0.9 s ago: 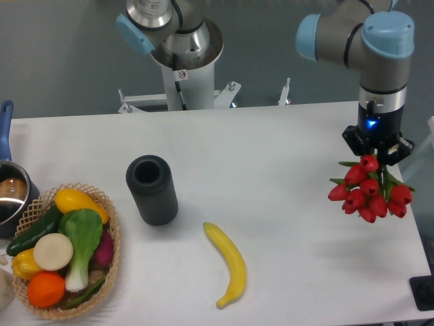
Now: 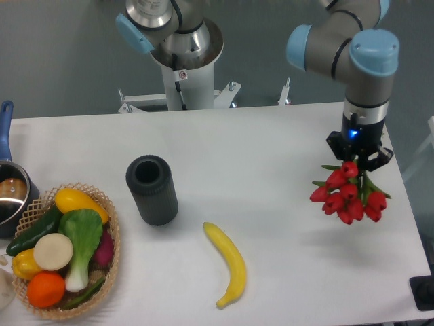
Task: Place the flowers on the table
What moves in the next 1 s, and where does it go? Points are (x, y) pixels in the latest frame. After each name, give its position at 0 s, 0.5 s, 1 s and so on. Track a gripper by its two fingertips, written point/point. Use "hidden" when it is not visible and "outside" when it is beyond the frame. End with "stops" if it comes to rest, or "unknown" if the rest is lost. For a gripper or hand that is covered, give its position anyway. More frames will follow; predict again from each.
red tulip bouquet: (351, 192) (325, 202) (308, 214)
black robot gripper: (352, 170)/(364, 174) (328, 183)/(340, 187) (312, 192)/(326, 197)

